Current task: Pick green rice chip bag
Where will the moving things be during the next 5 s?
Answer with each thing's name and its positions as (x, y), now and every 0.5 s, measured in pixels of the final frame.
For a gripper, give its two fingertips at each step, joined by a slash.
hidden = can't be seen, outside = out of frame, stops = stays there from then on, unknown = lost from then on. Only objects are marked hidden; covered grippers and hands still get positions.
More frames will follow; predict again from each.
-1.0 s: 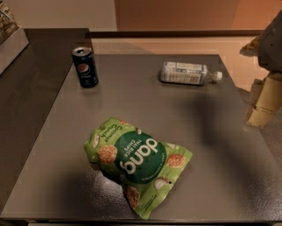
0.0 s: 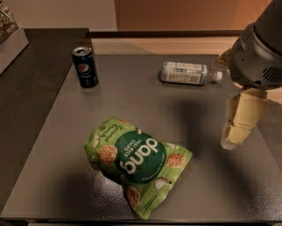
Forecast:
green rice chip bag: (138, 163) (138, 163) (138, 163) (138, 163) (138, 163) (138, 163) (138, 163) (138, 159) (139, 154) (145, 139) (148, 122)
robot gripper: (229, 147)/(213, 64) (203, 163)/(185, 83) (179, 174)/(166, 96) (158, 181)/(150, 107) (140, 185)/(139, 117) (130, 190)/(134, 122) (125, 194)/(131, 127) (125, 185)/(133, 133) (128, 169)/(136, 139) (135, 150)/(143, 127) (138, 132)/(148, 110)

